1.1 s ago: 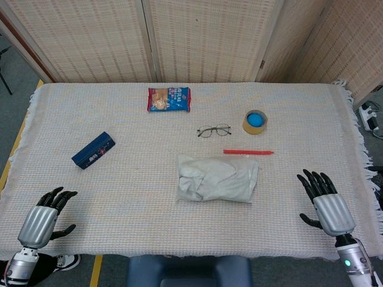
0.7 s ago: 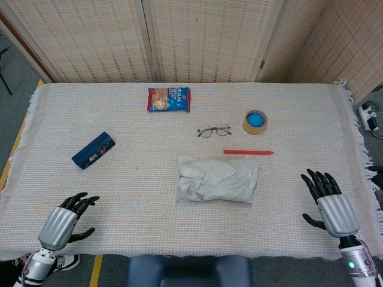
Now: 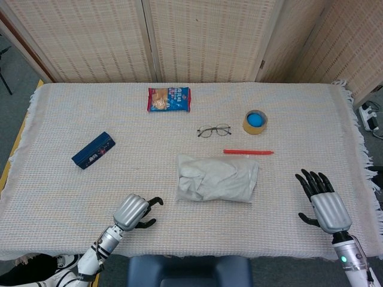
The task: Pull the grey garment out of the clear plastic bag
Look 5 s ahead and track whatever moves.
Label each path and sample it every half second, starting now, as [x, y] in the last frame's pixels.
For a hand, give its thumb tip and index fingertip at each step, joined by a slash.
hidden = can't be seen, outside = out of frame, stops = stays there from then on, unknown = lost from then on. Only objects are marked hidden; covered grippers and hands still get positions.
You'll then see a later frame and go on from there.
clear plastic bag: [217, 178] [217, 178] [217, 178] [217, 178] [216, 179] [214, 180] [211, 181] [210, 181] [209, 180] [203, 179] [187, 178]
grey garment: [217, 179] [217, 179] [217, 179] [217, 179] [216, 180] [214, 181] [212, 181] [212, 181] [213, 181] [215, 182] [247, 182]
left robot hand: [155, 220]/[162, 204] [169, 206]/[175, 188] [178, 206]/[183, 191] [179, 202]/[183, 192] [179, 198]/[180, 195] [177, 199]/[178, 196] [173, 196]/[174, 193] [172, 195]/[173, 192] [170, 193]/[172, 190] [164, 187]/[165, 184] [147, 186]/[148, 183]
right robot hand: [299, 213]/[296, 175] [300, 212]/[296, 173] [300, 212]/[297, 173] [301, 213]/[298, 173] [294, 211]/[290, 174] [270, 197]/[265, 172] [253, 185]/[249, 168] [251, 183]/[248, 167] [250, 184]/[248, 171] [258, 181]/[257, 171] [293, 178]/[293, 167]

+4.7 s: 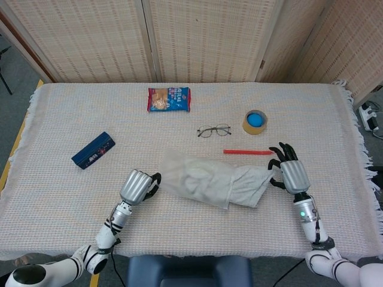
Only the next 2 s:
clear plastic bag: [196, 179] [180, 177] [166, 175] [159, 175] [159, 175]
grey garment: [227, 184] [260, 182] [264, 182] stops
left robot hand: [157, 186]/[159, 183] [140, 187]/[141, 184] [127, 188]/[131, 180] [116, 193]/[122, 171] [88, 209]/[92, 178]
right robot hand: [271, 179]/[270, 169] [308, 176]/[308, 166] [315, 177]/[315, 166] [311, 186]/[312, 158] [307, 205]/[306, 166]

